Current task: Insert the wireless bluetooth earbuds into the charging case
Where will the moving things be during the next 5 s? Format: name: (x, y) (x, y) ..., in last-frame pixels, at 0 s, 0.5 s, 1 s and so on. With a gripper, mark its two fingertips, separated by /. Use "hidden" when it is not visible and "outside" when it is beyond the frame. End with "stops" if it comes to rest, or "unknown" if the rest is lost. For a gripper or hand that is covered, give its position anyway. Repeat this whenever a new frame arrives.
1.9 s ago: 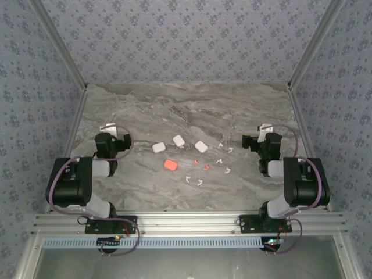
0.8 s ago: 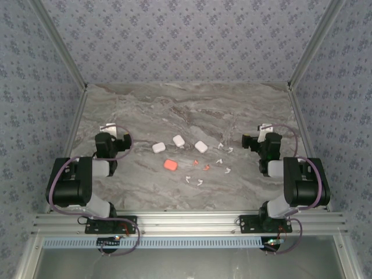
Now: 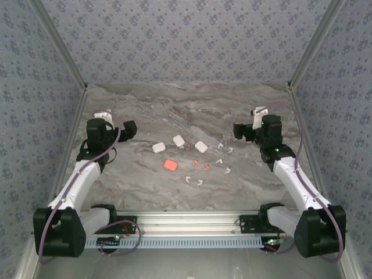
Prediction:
white charging case: (201, 146) (201, 146) (201, 146) hidden hidden hidden (199, 138) (195, 139) stops
robot's left gripper: (114, 127)/(132, 123) (130, 149)/(144, 141) (132, 149)/(145, 142) (132, 150)/(145, 142) (132, 150)/(145, 143) (132, 150)/(146, 143) (147, 144)/(157, 139) (174, 143)/(181, 142) (188, 142)/(193, 141) (192, 143)/(195, 142) (193, 141)/(195, 141)
robot's right gripper: (237, 124)/(258, 122) (211, 149)/(228, 141) (198, 148)/(211, 139) (198, 152)/(209, 145) (199, 151)/(206, 146) (199, 150)/(205, 145) (200, 142)/(205, 135) (195, 143)/(200, 134) (193, 145)/(197, 137) (192, 146)/(196, 137) (192, 151)/(201, 134)

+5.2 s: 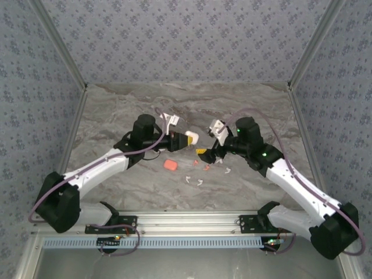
white charging case: (192, 138) (192, 142) (191, 142) (191, 142) (189, 143) (187, 147) (185, 147) (185, 147) (184, 148) (184, 148) (187, 147)
white earbud: hidden hidden (230, 150) (230, 150) (230, 150) (230, 150) (230, 150) (230, 150) (230, 150) hidden (219, 134)
robot's left gripper: (190, 139)/(192, 139) (190, 142)/(191, 145) (190, 143)/(191, 146) (190, 145)/(191, 148) (187, 146)/(188, 149) (185, 149)/(186, 153) (183, 149)/(185, 153) (183, 150)/(184, 153) (182, 150)/(184, 154) (182, 150)/(184, 154) (186, 149)/(187, 152)
robot's right gripper: (197, 150)/(208, 131) (200, 145)/(210, 128) (195, 144)/(205, 127) (195, 137)/(206, 121) (211, 130)/(227, 118) (231, 144)/(242, 147) (231, 146)/(238, 148) (228, 147)/(234, 149) (229, 148)/(233, 149) (228, 145)/(232, 146) (221, 135)/(225, 134)

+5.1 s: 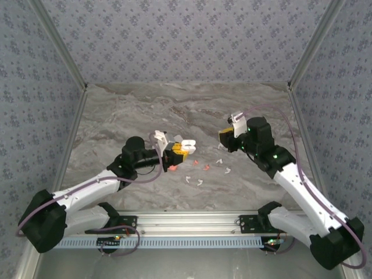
white earbud: (219, 134) (206, 135) (199, 137) (198, 139) (197, 140) (196, 142) (195, 144) (193, 146) (191, 147) stops
robot's right gripper: (220, 134)/(223, 132) (206, 136)/(209, 133) (200, 138)/(203, 134) (198, 138)/(201, 134) (197, 141)/(200, 137) (196, 144)/(202, 134) (217, 126)/(230, 122) (221, 143)/(231, 143) (216, 143)/(224, 143) stops

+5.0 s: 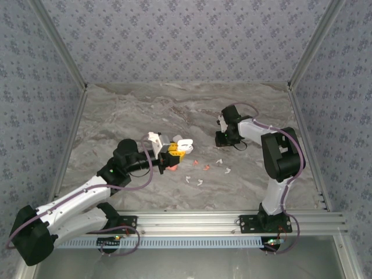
white charging case: (185, 146) (187, 146) (193, 145) (196, 145) (195, 145) (195, 144) (195, 143) (195, 141) (194, 139) (194, 143) (187, 136)
white earbud: (189, 148) (192, 147) (197, 147) (200, 146) hidden hidden hidden (199, 144) hidden hidden hidden
white earbud: (220, 146) (214, 145) (205, 138) (197, 136) (193, 141) (191, 141) hidden (193, 143) hidden hidden hidden
robot's left gripper: (183, 149)/(185, 152) (184, 149)/(186, 152) (191, 149)/(193, 152) (194, 148)/(196, 151) (194, 148)/(196, 151) (194, 146)/(195, 149) (194, 147)/(195, 150) (193, 142)/(195, 145) (194, 142)/(195, 145) (194, 143)/(195, 147) (187, 138)/(189, 141)
robot's right gripper: (218, 144)/(222, 144) (219, 138)/(223, 138) (213, 126)/(216, 125) (196, 134)/(199, 131) (193, 140)/(196, 138) (190, 142)/(193, 139) (189, 142)/(197, 134) (203, 132)/(214, 124) (188, 143)/(196, 135) (191, 148)/(198, 136) (212, 131)/(229, 124)

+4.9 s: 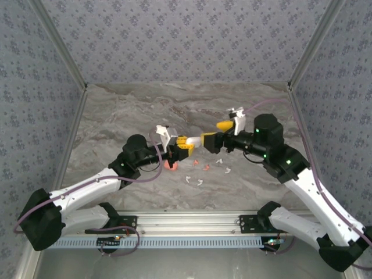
white charging case: (194, 142) (167, 119) (161, 122) (163, 129) stops
robot's left gripper: (192, 142)/(194, 145) (166, 118)/(168, 118) (161, 122)/(163, 121) (163, 129)/(165, 127) (156, 131)/(162, 128) (146, 122)/(155, 119) (134, 131)/(147, 129) (129, 140)/(146, 138) (129, 143)/(146, 140) stops
robot's right gripper: (202, 135)/(217, 126) (223, 134)/(241, 134) (227, 136)/(245, 138) (227, 139)/(245, 141) (230, 142)/(249, 145) (223, 148)/(244, 150) (195, 144)/(214, 140) (179, 141)/(194, 135) (175, 144)/(188, 137) (176, 145)/(185, 140) (179, 146)/(185, 142)

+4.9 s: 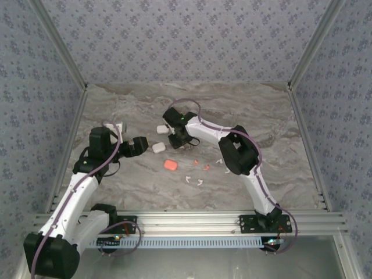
robot's left gripper: (130, 143)/(146, 140) (143, 137)/(154, 135) (163, 137)/(169, 139) (178, 142)/(182, 144) (186, 143)/(188, 145) (187, 143)/(188, 144) (184, 138)/(185, 139) (184, 136)/(185, 138) (184, 136)/(185, 137) (184, 137)/(186, 139) (181, 141)/(183, 143)
robot's right gripper: (176, 144)/(183, 141) (187, 140)/(193, 134) (191, 145)/(195, 137) (188, 146)/(193, 137) (188, 146)/(192, 137) (188, 147)/(194, 135) (196, 144)/(212, 127) (194, 136)/(210, 126) (192, 133)/(205, 127) (193, 127)/(206, 122) (214, 134)/(229, 133)

